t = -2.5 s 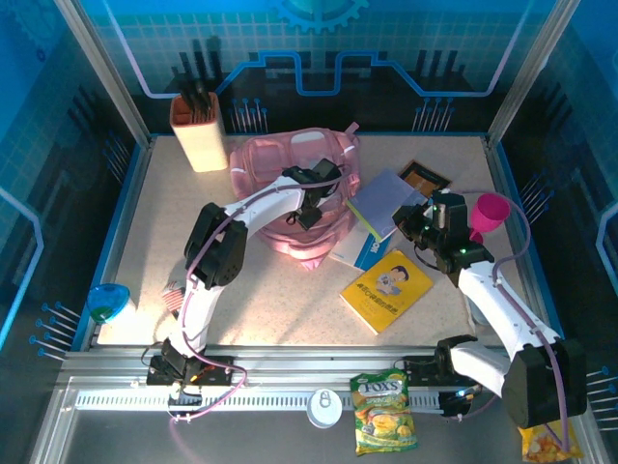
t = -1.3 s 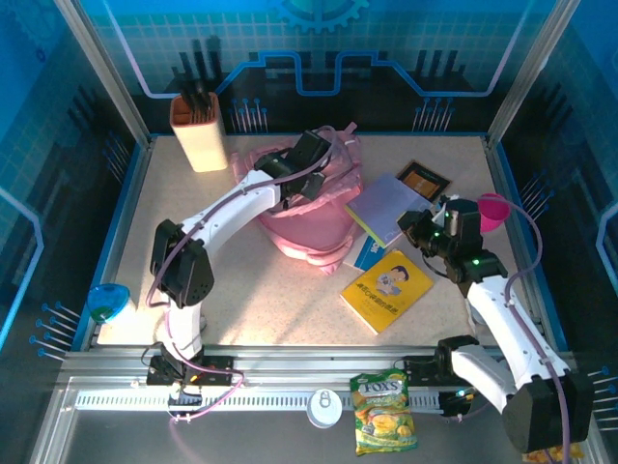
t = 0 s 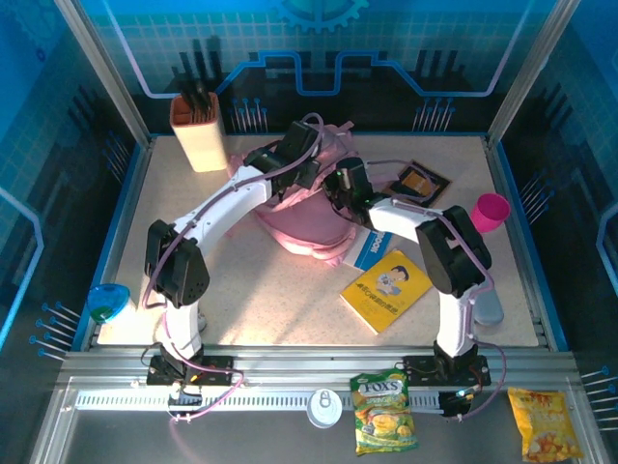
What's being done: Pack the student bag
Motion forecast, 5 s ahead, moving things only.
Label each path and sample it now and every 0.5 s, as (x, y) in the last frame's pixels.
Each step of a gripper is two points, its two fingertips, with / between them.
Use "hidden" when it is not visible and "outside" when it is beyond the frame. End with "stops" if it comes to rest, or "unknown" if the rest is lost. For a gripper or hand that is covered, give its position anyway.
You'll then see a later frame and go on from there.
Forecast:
pink backpack: (299, 190) (297, 190) (295, 190) (291, 194) (286, 199) stops
yellow book: (386, 291) (386, 291) (386, 291) (386, 291) (386, 291) (389, 286) (393, 276) (393, 274) stops
robot's left gripper: (301, 166)/(302, 166) (297, 164)/(298, 164) (294, 164)/(295, 164) (284, 176)/(284, 176) (272, 200)/(296, 205) (310, 226)/(335, 231) (332, 247)/(361, 253) (354, 262)/(378, 262) (363, 265)/(382, 263) (367, 269)/(385, 266) (372, 268)/(383, 266)
robot's right gripper: (322, 178)/(324, 181) (317, 192)/(322, 201) (308, 190)/(311, 196) (326, 204)/(339, 219) (375, 250)/(397, 264) (389, 272)/(410, 288) (392, 247)/(413, 260) (397, 259)/(417, 274) (398, 265)/(417, 280) stops

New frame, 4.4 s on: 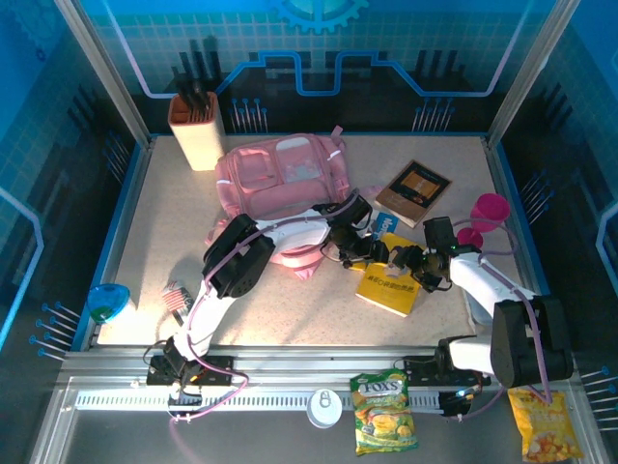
yellow book: (393, 274) (394, 272) (394, 266) (364, 228) (315, 190) (308, 182) (300, 173) (301, 173) (346, 189) (361, 196) (377, 202)
robot's left gripper: (366, 268)/(385, 266) (372, 269)/(383, 266) (379, 266)/(382, 265) (355, 230)/(357, 229) (306, 197)/(308, 195) (295, 185)/(296, 183) (294, 182)/(295, 179) (291, 186)/(293, 178) (271, 199)/(299, 192) (280, 213)/(303, 228) (277, 216)/(293, 229)
robot's right gripper: (398, 265)/(417, 280) (401, 263)/(416, 279) (400, 258)/(413, 274) (393, 248)/(408, 268) (359, 221)/(371, 244) (330, 197)/(337, 219) (315, 182)/(317, 199) (317, 188)/(317, 190) (358, 203)/(359, 206) (397, 212)/(399, 215) (396, 219)/(398, 222)

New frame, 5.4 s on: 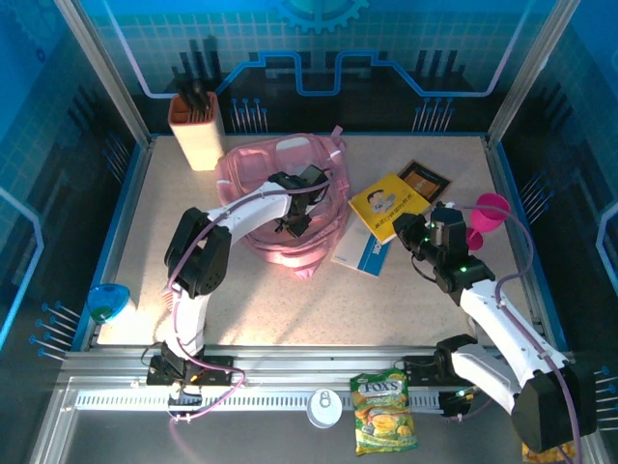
yellow book: (389, 207) (396, 209) (383, 214) (347, 213) (331, 203) hidden hidden hidden hidden hidden hidden
robot's left gripper: (284, 221)/(292, 228) (289, 215)/(289, 215) (290, 189)/(291, 190) (293, 189)/(293, 190) (294, 184)/(295, 185) (294, 181)/(294, 181) (291, 180)/(291, 180) (284, 183)/(284, 183) (259, 192)/(290, 196) (254, 196)/(287, 199) (254, 196)/(287, 200)
robot's right gripper: (397, 219)/(398, 222) (405, 220)/(406, 223) (397, 227)/(399, 229) (359, 226)/(360, 229) (331, 206)/(333, 209) (311, 194)/(313, 198) (296, 193)/(303, 210) (320, 211)/(333, 233) (363, 225)/(386, 244) (349, 218)/(375, 235) (347, 226)/(372, 244)

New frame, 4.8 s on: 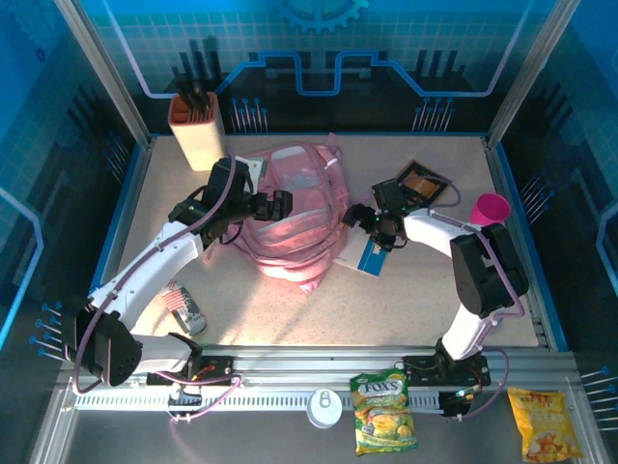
white and blue notebook: (366, 241) (372, 249) (389, 264) (388, 268) (383, 272) (380, 274) (380, 274) (380, 274) (382, 273) (386, 271) (390, 270)
robot's left gripper: (254, 196)/(287, 200) (256, 196)/(289, 199) (280, 199)/(311, 199) (312, 220)/(339, 218) (323, 222)/(346, 219) (349, 252)/(370, 250) (350, 265)/(365, 263) (352, 266)/(365, 265) (355, 268)/(368, 266) (373, 264)/(382, 262) (376, 263)/(376, 263)
robot's right gripper: (348, 223)/(373, 240) (357, 234)/(381, 252) (375, 251)/(397, 267) (363, 244)/(381, 255) (357, 254)/(371, 262) (390, 250)/(403, 258) (392, 261)/(404, 268) stops

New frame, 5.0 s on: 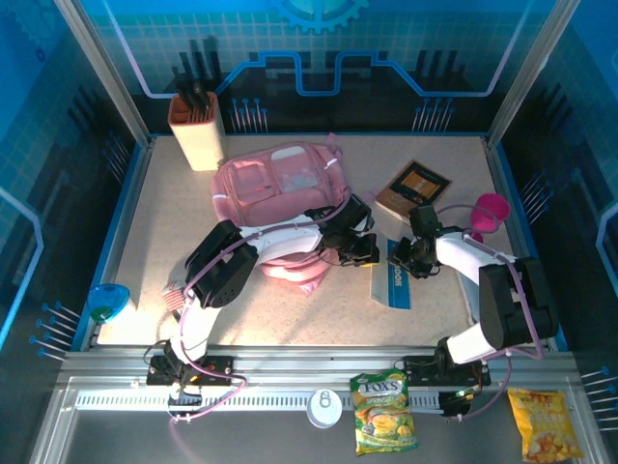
white and blue notebook: (390, 270) (364, 230) (305, 200) (304, 187) (305, 183) (314, 184) (349, 185) (381, 194) (383, 201) (379, 206) (375, 211)
robot's left gripper: (376, 263)/(377, 263) (355, 228)/(355, 228) (298, 200)/(298, 200) (293, 190)/(293, 190) (293, 188)/(293, 188) (290, 196)/(294, 188) (269, 216)/(295, 208) (283, 223)/(305, 237) (284, 227)/(298, 240) (290, 231)/(295, 237) (291, 210)/(292, 211)
robot's right gripper: (394, 261)/(406, 269) (390, 236)/(407, 253) (364, 217)/(373, 237) (329, 208)/(334, 228) (323, 199)/(325, 213) (327, 203)/(327, 203) (365, 200)/(366, 200) (391, 209)/(391, 210) (393, 213)/(393, 214) (395, 214)/(395, 215) (405, 218)/(406, 218)

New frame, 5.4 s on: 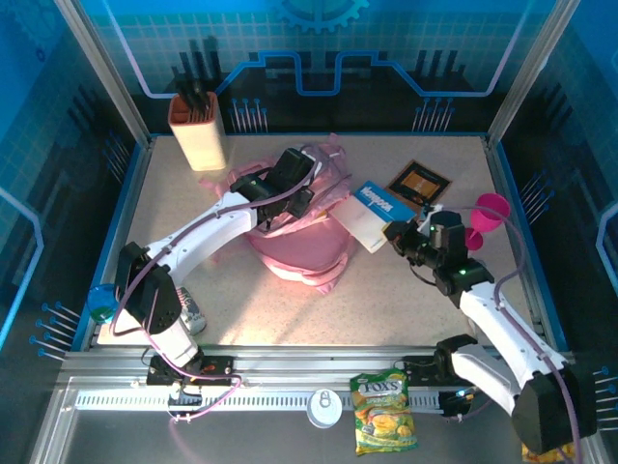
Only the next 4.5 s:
white and blue notebook: (372, 216) hidden hidden hidden (295, 195) hidden hidden hidden hidden hidden
brown and black book: (413, 193) (413, 193) (413, 193) (413, 193) (413, 193) (413, 193) (413, 193) (413, 193) (408, 203) (400, 221)
robot's left gripper: (295, 191)/(296, 192) (295, 189)/(296, 190) (286, 181)/(287, 182) (283, 179)/(284, 179) (277, 195)/(283, 196) (255, 200)/(280, 204) (241, 199)/(276, 204) (241, 200)/(276, 204) (242, 200)/(277, 205) (249, 204)/(283, 207)
robot's right gripper: (385, 228)/(385, 229) (339, 229)/(339, 229) (316, 211)/(316, 212) (299, 207)/(307, 223) (342, 223)/(357, 238) (382, 211)/(411, 228) (376, 190)/(404, 204) (372, 191)/(399, 204) (372, 202)/(398, 215) (361, 234)/(388, 249)

